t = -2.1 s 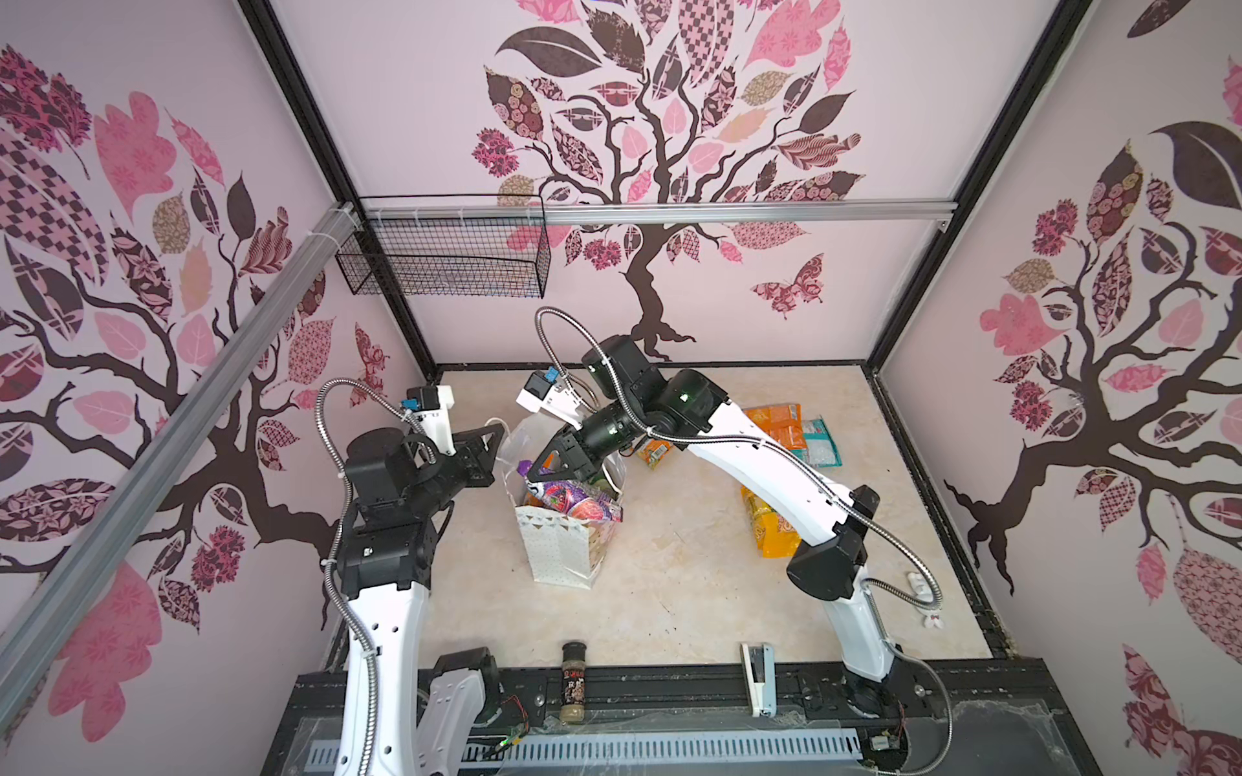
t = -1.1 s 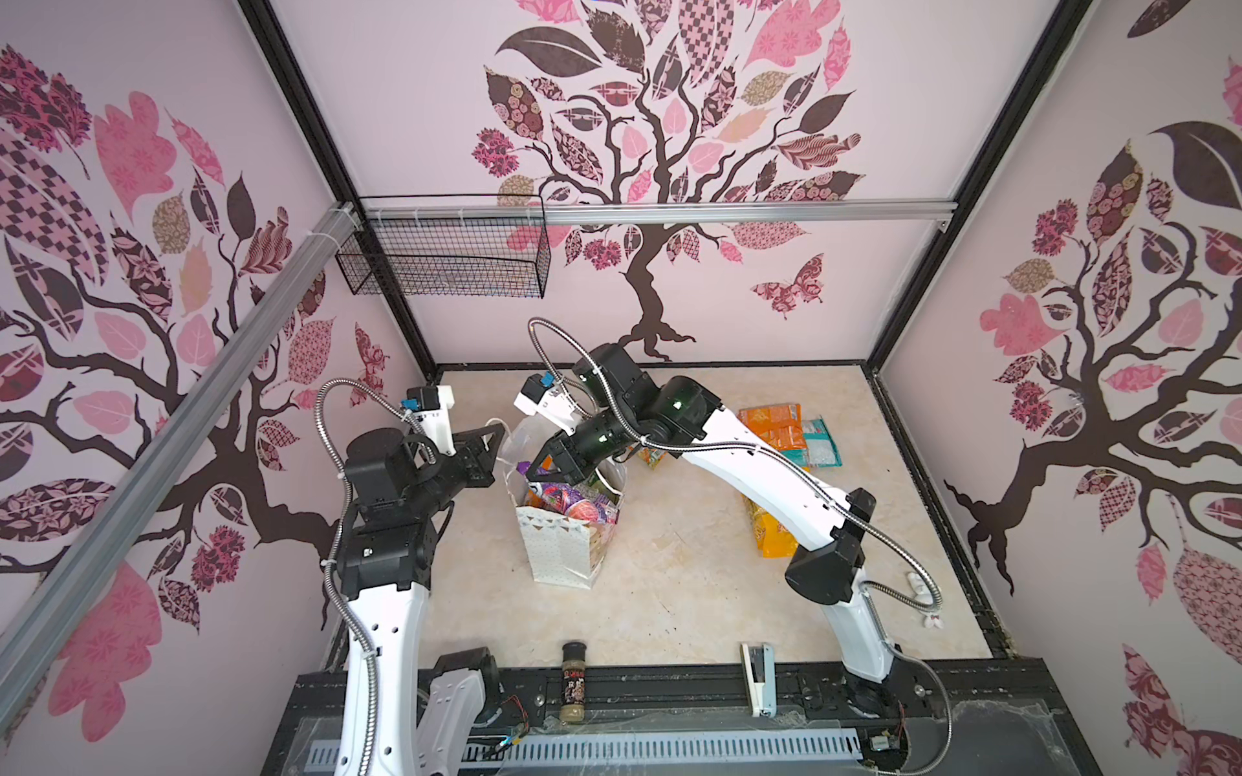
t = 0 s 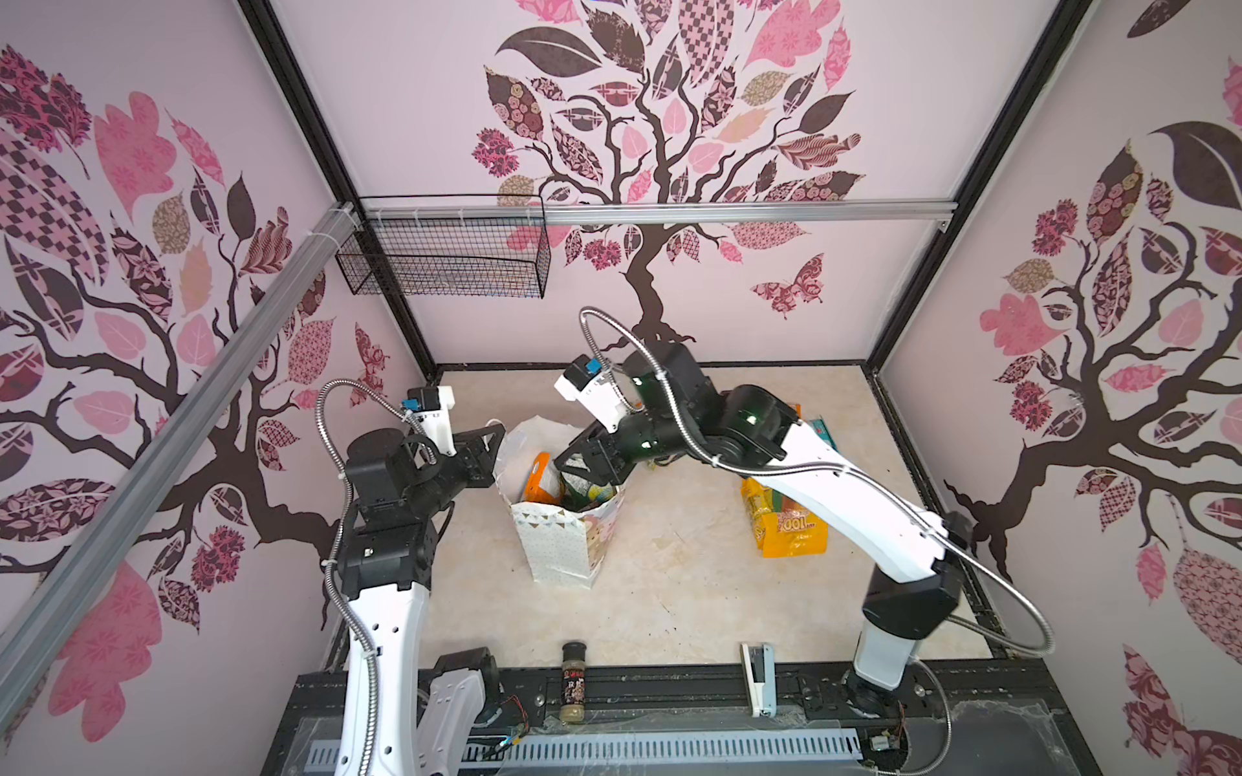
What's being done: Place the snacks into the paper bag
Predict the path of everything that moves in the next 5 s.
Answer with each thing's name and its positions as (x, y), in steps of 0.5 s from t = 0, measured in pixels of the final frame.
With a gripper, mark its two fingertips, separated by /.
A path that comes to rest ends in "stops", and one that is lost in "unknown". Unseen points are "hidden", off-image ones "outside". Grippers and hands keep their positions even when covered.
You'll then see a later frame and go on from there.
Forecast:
orange multicoloured candy packet: (650, 433) (650, 433) (650, 433) (650, 433) (650, 433) (649, 434) (648, 436) (662, 452) (669, 471) (673, 484) (676, 484)
right gripper: (555, 462)/(582, 493) (625, 466)/(654, 450) (690, 490)/(708, 487) (673, 495)/(687, 487) (633, 431)/(646, 425) (625, 425)/(638, 432) (621, 423)/(633, 438) (637, 442)/(648, 460) (663, 471)/(672, 493) (685, 487)/(692, 511) (681, 480)/(689, 503)

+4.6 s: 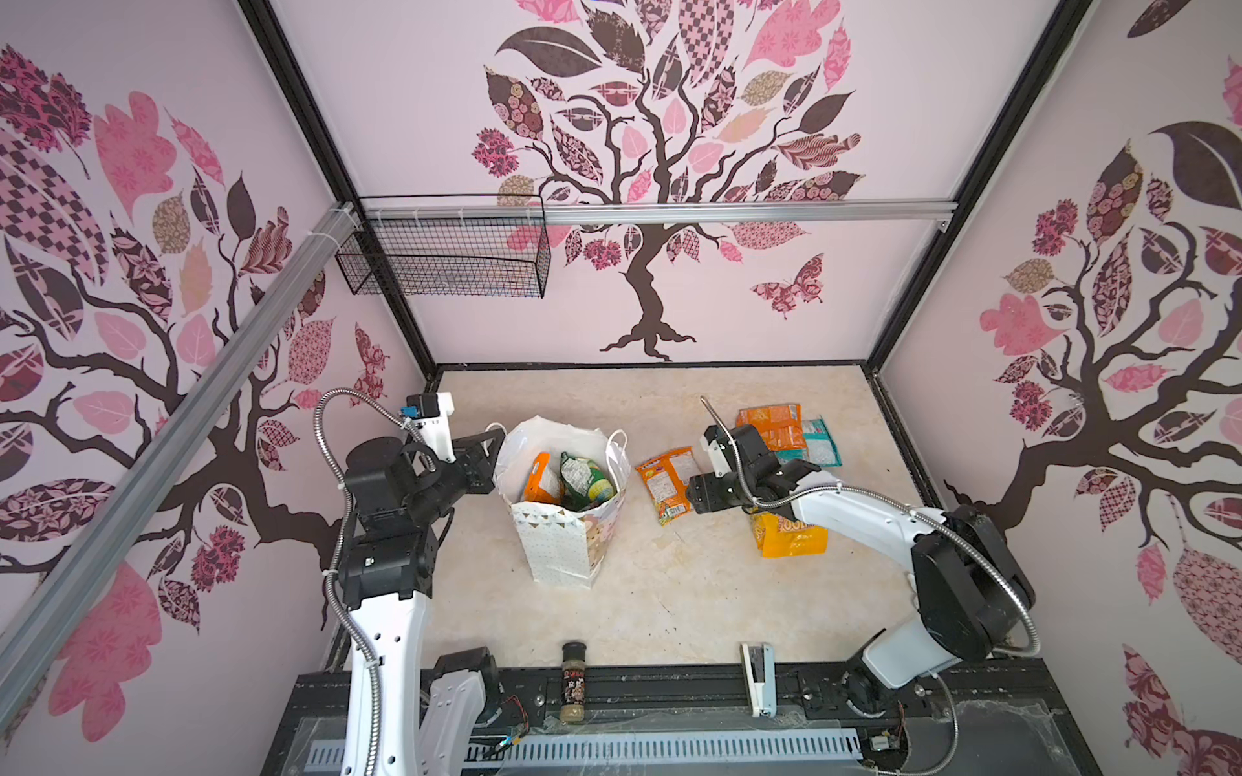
orange multicoloured candy packet: (673, 485) (677, 483) (679, 486) (678, 488) (680, 488) (681, 487) (681, 487) (681, 488) (678, 490) (687, 487) (687, 457)
right gripper: (689, 485)/(695, 510) (679, 478)/(686, 500) (681, 504)/(680, 532) (680, 508)/(686, 536) (674, 504)/(682, 526) (665, 499)/(674, 521) (662, 499)/(670, 518) (666, 501)/(674, 515) (690, 501)/(694, 511) (686, 489)/(692, 495) (682, 455)/(688, 461)

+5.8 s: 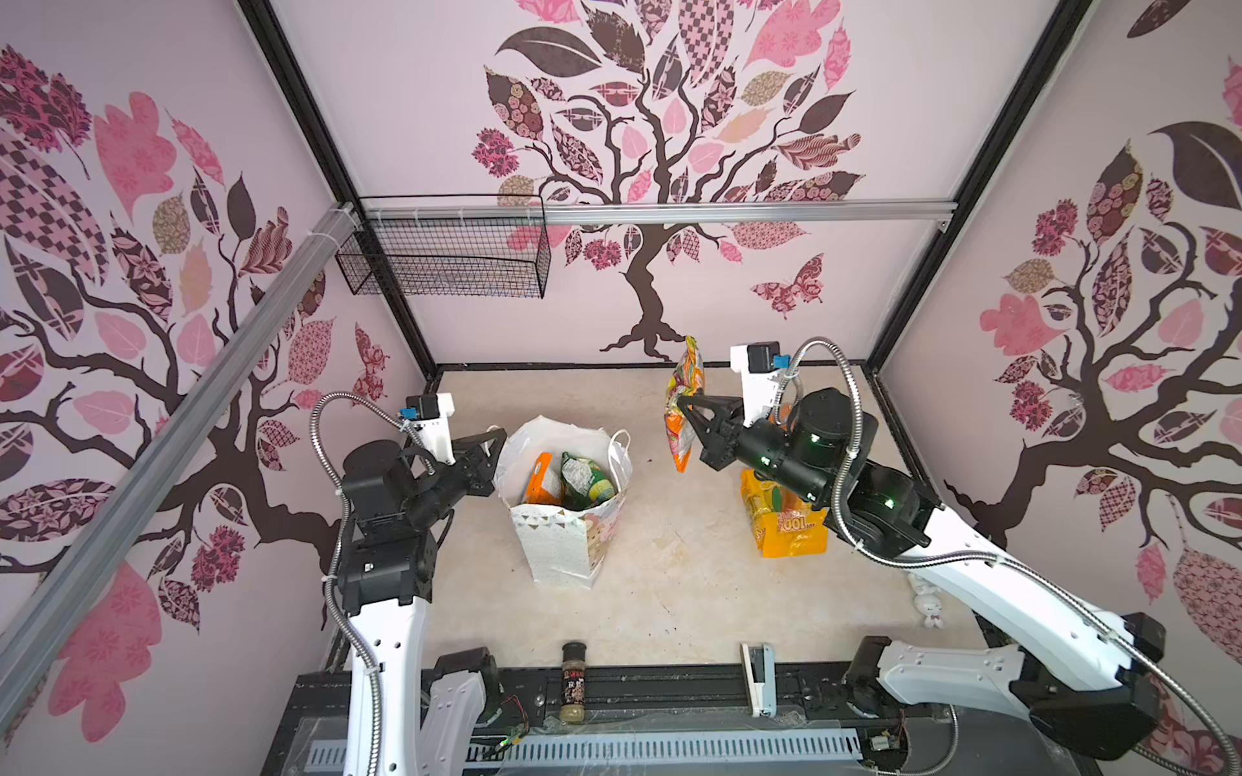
orange multicoloured candy packet: (683, 404) (629, 409) (577, 430) (562, 447) (572, 447) (574, 452) (571, 466) (576, 474) (579, 479) (572, 493) (567, 504)
right gripper: (677, 400)/(683, 405) (619, 402)/(625, 408) (568, 420)/(574, 426) (550, 437)/(555, 442) (562, 429)/(567, 433) (564, 434)/(570, 438) (560, 456)/(565, 460) (568, 454)/(574, 458) (574, 455)/(581, 458) (570, 462)/(585, 461) (572, 461)/(593, 455)

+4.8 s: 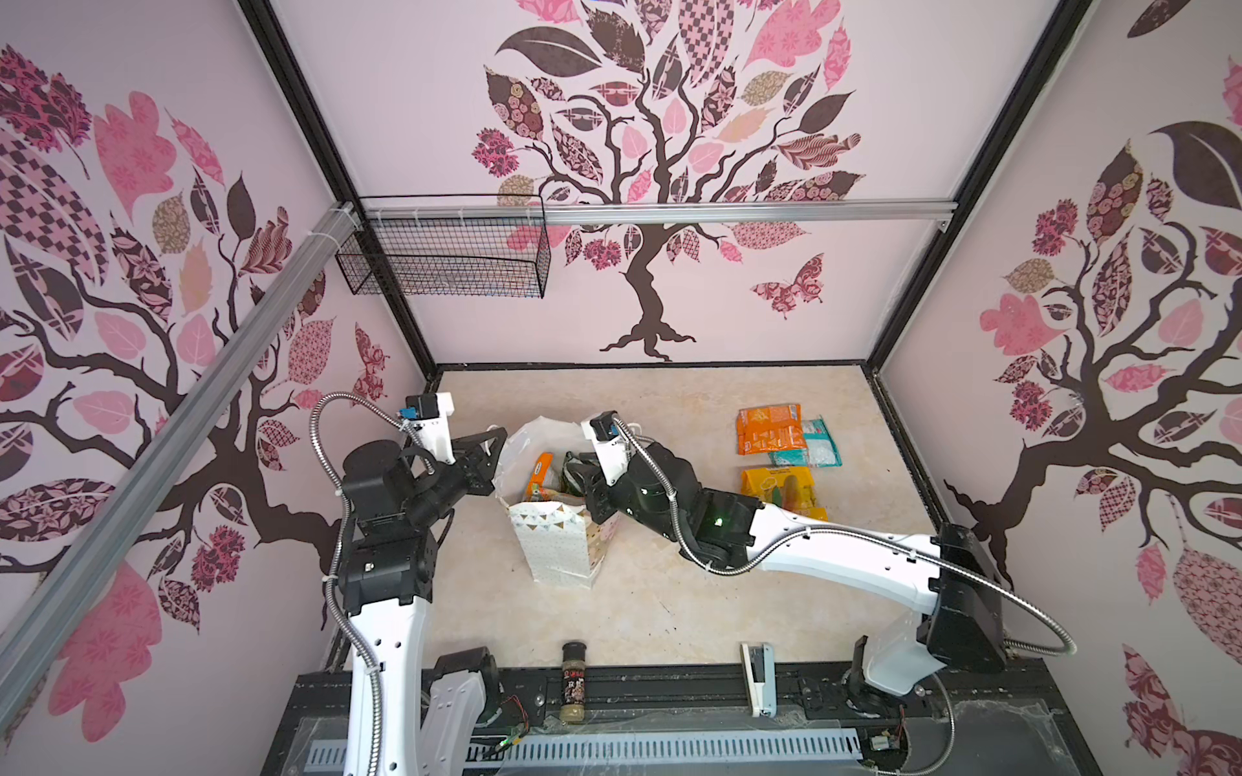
plain orange snack pouch: (770, 429) (770, 429) (770, 429) (770, 429) (770, 429) (768, 429) (763, 429) (717, 431) (714, 432) (705, 460) (690, 502)
right gripper: (567, 464)/(588, 460) (578, 459)/(599, 448) (647, 424)/(668, 426) (761, 402)/(759, 431) (782, 401)/(775, 427) (785, 398)/(776, 420) (769, 398)/(761, 417) (699, 412)/(697, 433) (690, 411)/(692, 432) (683, 440)/(685, 462) (677, 487)/(681, 511)

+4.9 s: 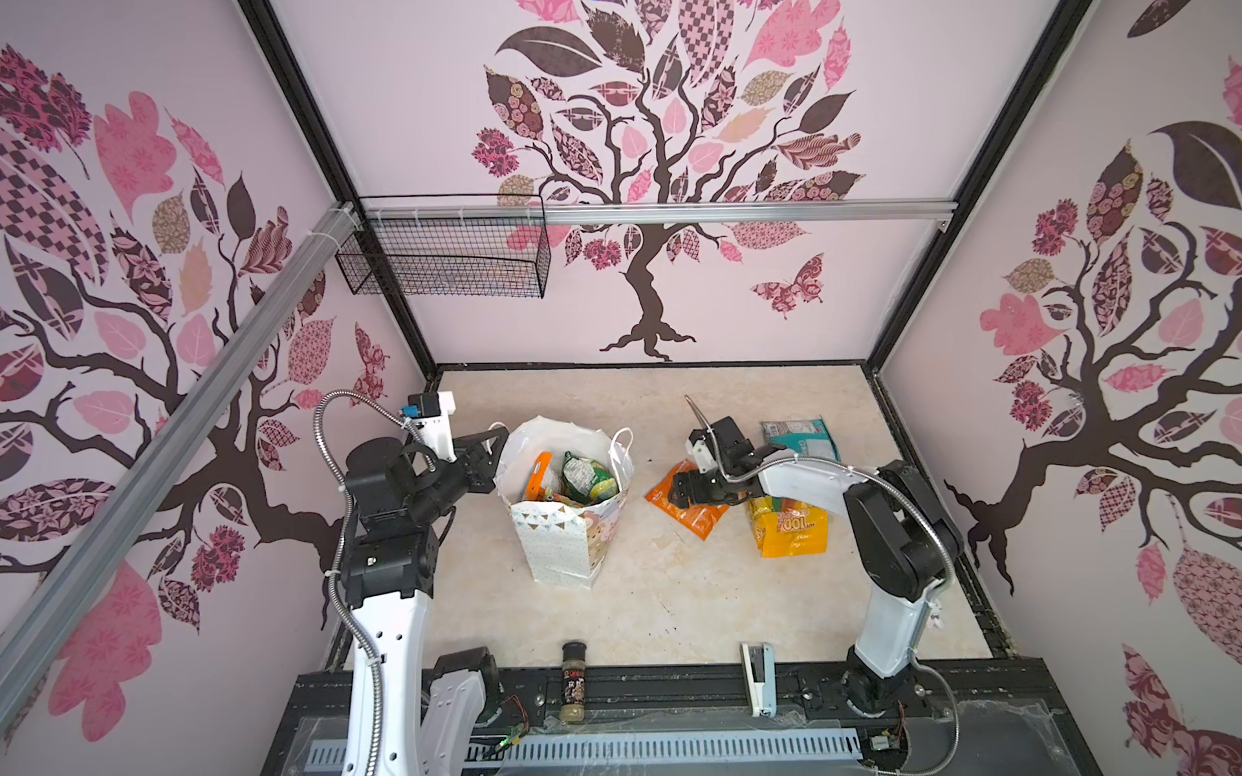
plain orange snack pouch: (691, 499) (687, 525) (686, 539) stops
right gripper: (673, 483)/(677, 506) (697, 512)/(703, 539) (721, 544)/(730, 572) (713, 543)/(720, 569) (709, 533)/(713, 559) (713, 530)/(718, 555) (708, 530)/(715, 556) stops

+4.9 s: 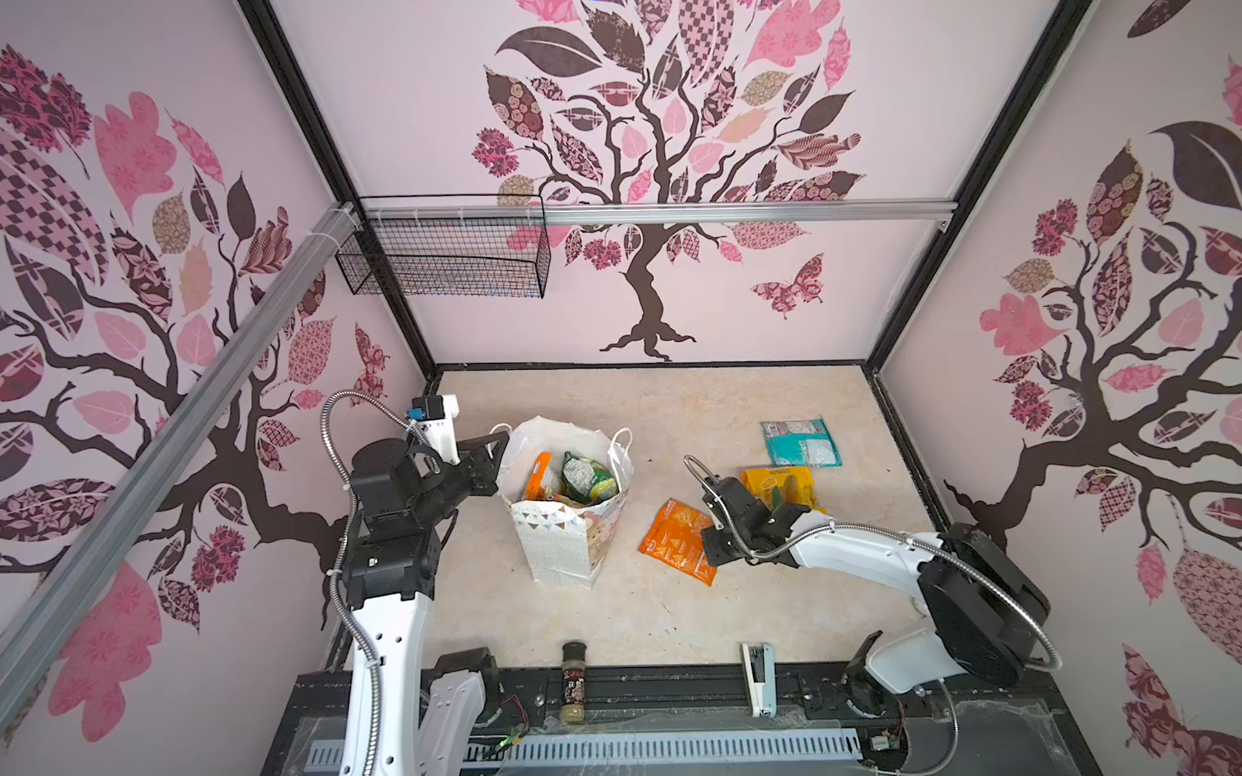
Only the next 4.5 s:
plain orange snack pouch: (683, 539) (683, 539) (682, 537) (683, 534) (693, 535) (699, 534) (694, 513) (690, 488) (682, 449) (664, 403)
right gripper: (702, 533)/(708, 563) (704, 533)/(710, 563) (700, 533)/(706, 562) (696, 533)/(702, 560) (703, 538)/(709, 559) (712, 538)/(716, 553) (714, 519)/(718, 529) (718, 496)/(722, 504) (714, 460)/(718, 467) (696, 415)/(701, 420)

